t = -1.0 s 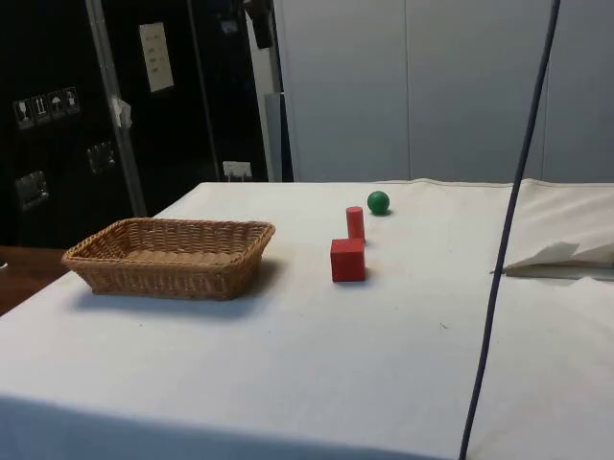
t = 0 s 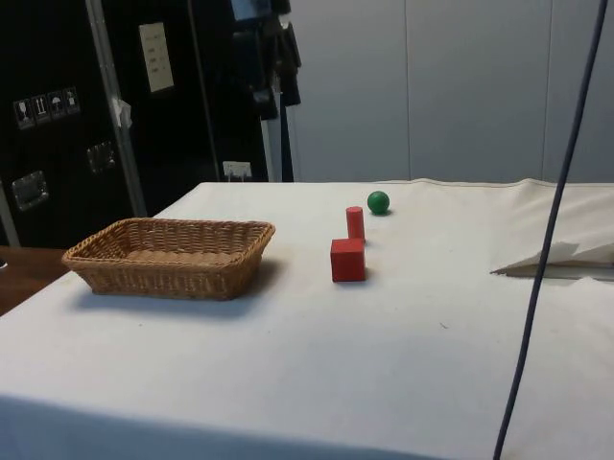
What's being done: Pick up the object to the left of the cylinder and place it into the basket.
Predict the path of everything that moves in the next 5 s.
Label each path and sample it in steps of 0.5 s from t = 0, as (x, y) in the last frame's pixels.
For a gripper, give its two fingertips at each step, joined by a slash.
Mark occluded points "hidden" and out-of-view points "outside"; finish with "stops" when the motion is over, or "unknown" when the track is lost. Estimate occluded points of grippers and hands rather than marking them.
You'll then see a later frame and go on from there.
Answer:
red cube: (347, 260) (347, 260) (347, 260) (347, 260) (347, 260) (347, 260) (347, 260) (349, 255) (337, 241) (308, 211) (281, 181)
black two-finger gripper: (269, 114)/(292, 101) (298, 150)/(319, 131) (325, 182)/(342, 160) (332, 202)/(347, 179) (334, 218)/(347, 192) (339, 239)/(349, 211) (345, 261)/(351, 232) (349, 266)/(353, 242) (337, 252)/(340, 232) (306, 222)/(312, 203) (278, 193)/(286, 175)

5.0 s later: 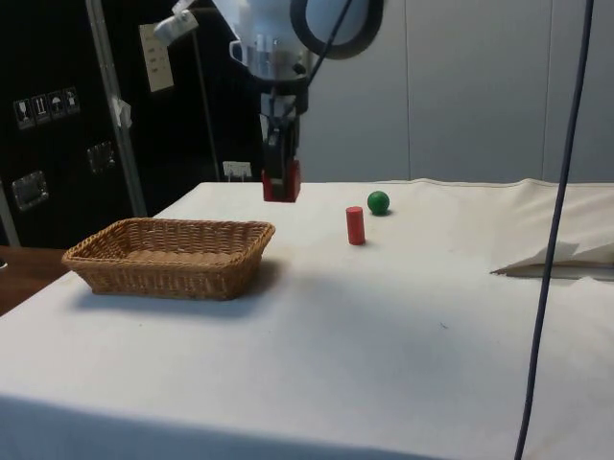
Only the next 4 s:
red cube: (281, 181) (248, 181) (217, 196) (189, 224) (187, 241) (188, 249) stops
black two-finger gripper: (278, 193)/(286, 175) (244, 192)/(254, 175) (211, 207)/(223, 190) (183, 234)/(197, 216) (180, 251)/(194, 233) (178, 258)/(198, 234) (174, 261)/(201, 229) (165, 228)/(192, 199) (163, 200)/(190, 172)

